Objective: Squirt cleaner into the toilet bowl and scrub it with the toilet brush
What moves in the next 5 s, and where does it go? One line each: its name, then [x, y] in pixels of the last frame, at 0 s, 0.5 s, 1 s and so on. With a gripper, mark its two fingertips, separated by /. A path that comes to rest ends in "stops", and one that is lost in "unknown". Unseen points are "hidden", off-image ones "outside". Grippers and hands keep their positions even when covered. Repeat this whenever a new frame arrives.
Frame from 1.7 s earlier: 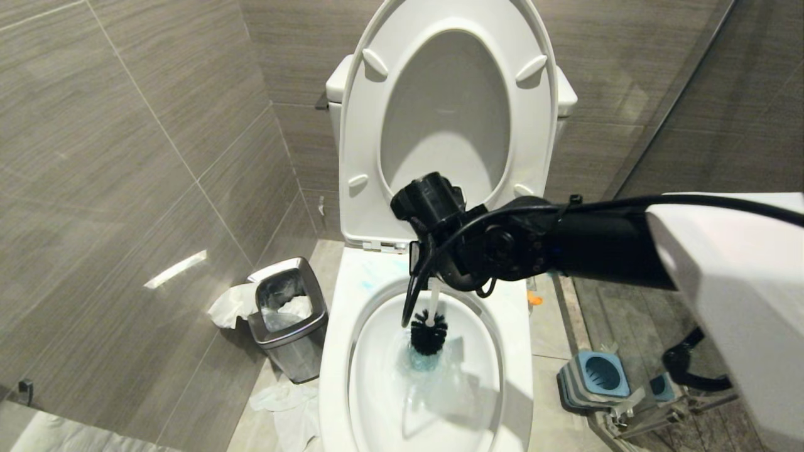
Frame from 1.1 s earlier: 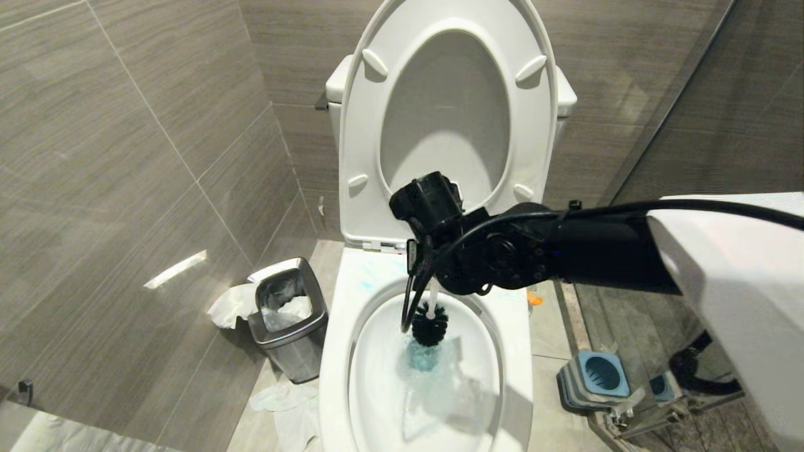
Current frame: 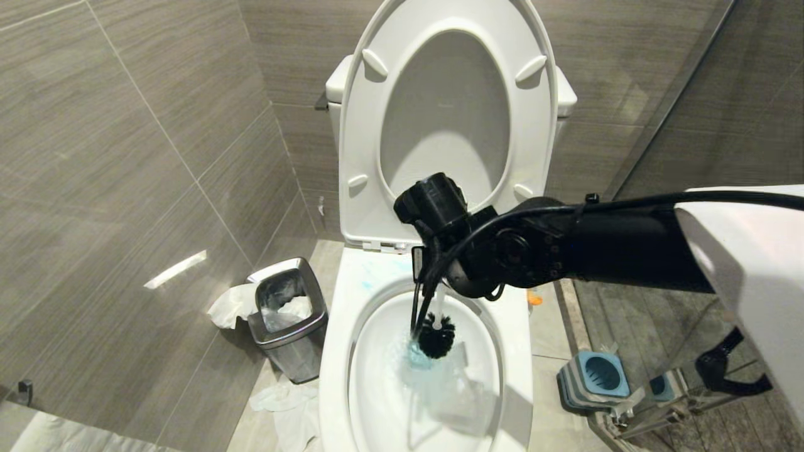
toilet brush with white handle and black bristles: [440, 291] [434, 313] [430, 318] [461, 321] [467, 340] [440, 357] [429, 325] [442, 307] [437, 317] [427, 292] [446, 304]
robot's right gripper: [441, 260]/[450, 260] [437, 275]/[445, 274] [429, 296]/[437, 295] [458, 276]/[468, 275] [474, 300]/[484, 299] [437, 329]/[446, 327] [418, 298]/[426, 297] [445, 276]/[453, 275] [435, 290]/[444, 290] [424, 263]/[433, 263] [446, 271]/[454, 271]

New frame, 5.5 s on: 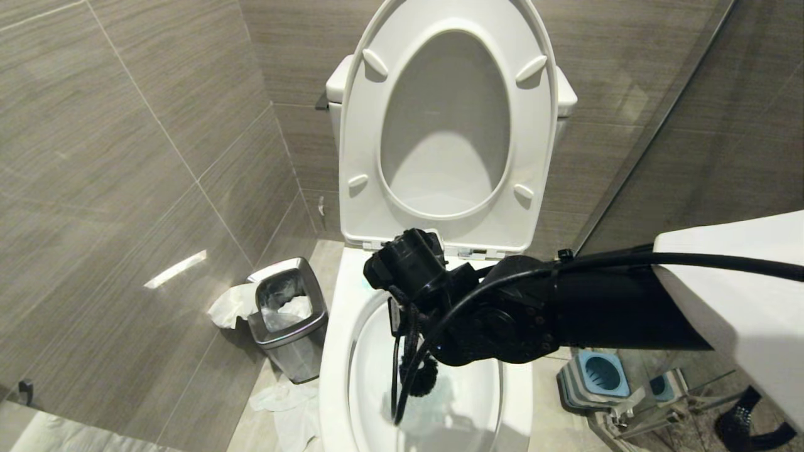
toilet brush with white handle and black bristles: [423, 331] [439, 320] [443, 316] [423, 318] [422, 304] [421, 315] [429, 296] [432, 285] [422, 309] [426, 309] [441, 289]
robot's right gripper: [419, 300]/[428, 299] [426, 264]/[435, 263] [442, 297]/[452, 296] [413, 287]/[423, 286] [421, 278]/[429, 276] [418, 296]/[425, 295] [425, 270]/[434, 268] [430, 257]/[439, 256] [419, 285]/[427, 283] [415, 306]/[423, 304] [428, 277]/[437, 276]

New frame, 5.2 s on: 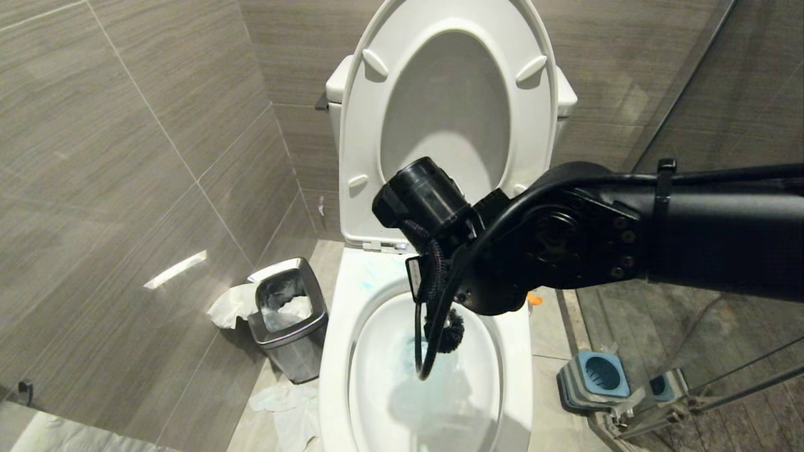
toilet brush with white handle and black bristles: [447, 281] [449, 305] [438, 316] [429, 327] [428, 335] [427, 343] [436, 339] [415, 306] [393, 323] [429, 344] [462, 327]
robot's right gripper: [443, 269]/[454, 267] [442, 296]/[453, 294] [430, 324]/[440, 323] [437, 304]/[446, 303] [415, 281]/[423, 280] [392, 311]/[401, 309] [453, 319]/[463, 318] [436, 263]/[444, 264] [386, 299]/[395, 298] [438, 338]/[448, 337] [465, 299]/[475, 298]

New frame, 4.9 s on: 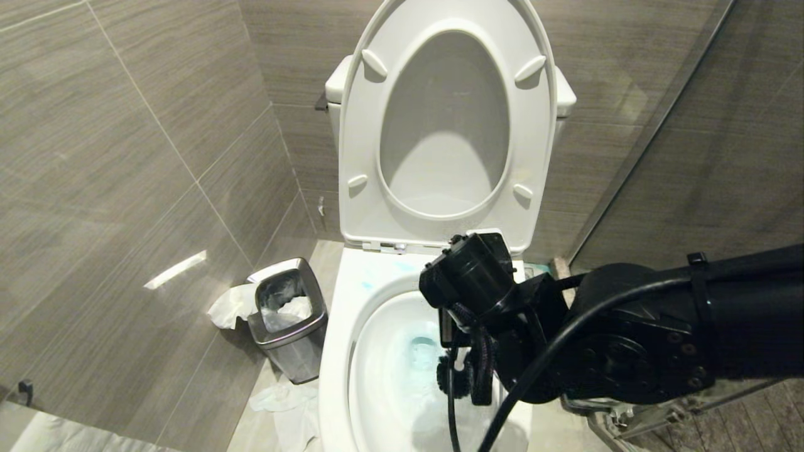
toilet brush with white handle and black bristles: [469, 335] [427, 293] [415, 324] [425, 336] [413, 295] [419, 292] [426, 344] [408, 293] [435, 294] [430, 329] [416, 298]
robot's right gripper: [468, 306]/[478, 305] [418, 265]/[427, 265] [387, 303]/[397, 302] [414, 314]/[424, 312] [385, 264]/[395, 264] [427, 270]/[436, 269] [405, 320]/[415, 318] [390, 277]/[400, 276] [434, 273]/[443, 272] [427, 307]/[437, 305] [406, 281]/[416, 280]

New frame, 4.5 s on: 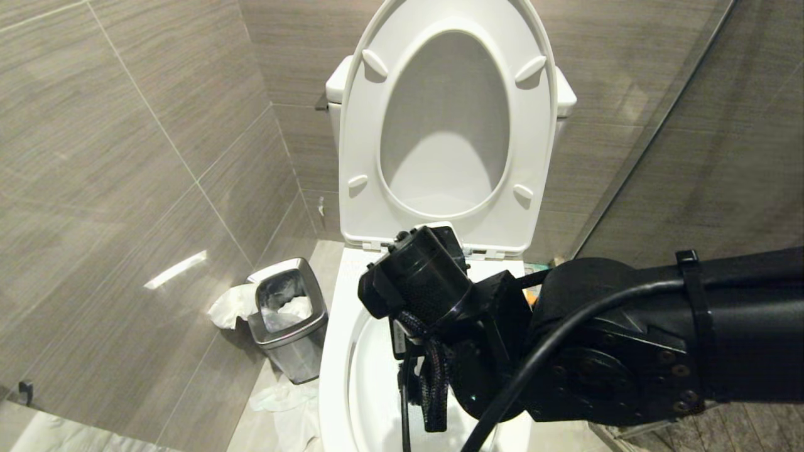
toilet brush with white handle and black bristles: [430, 331] [415, 298] [408, 311] [409, 324] [421, 293] [421, 304] [421, 298] [466, 212] [515, 161] [513, 171] [470, 208]
robot's right gripper: [423, 305]/[434, 304] [407, 281]/[417, 280] [408, 298]/[417, 297] [405, 305]/[413, 304] [423, 262]/[432, 261] [421, 279]/[429, 278] [419, 285]/[428, 284] [461, 200]/[473, 200] [509, 150]/[523, 151] [505, 165]/[519, 165] [451, 210]/[464, 210]

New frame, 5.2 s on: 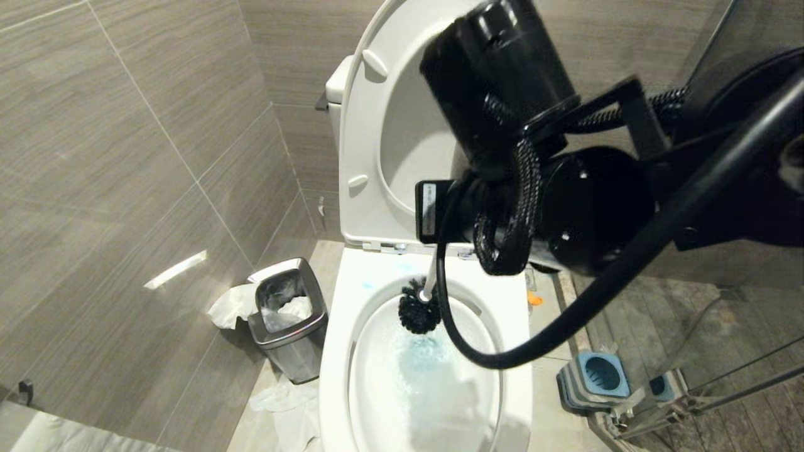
toilet brush with white handle and black bristles: [452, 223] [450, 229] [457, 253] [496, 239] [548, 217] [599, 194] [647, 246] [646, 297] [634, 320] [632, 330] [633, 331]
robot's right gripper: [447, 209]/[459, 209] [444, 213]/[457, 212] [447, 213]/[459, 212] [465, 200]/[478, 201] [531, 163]/[545, 164] [603, 170]/[616, 172] [658, 217]/[670, 220] [656, 272]/[667, 275] [643, 296]/[652, 299] [645, 306]/[653, 310] [643, 317]/[651, 320]

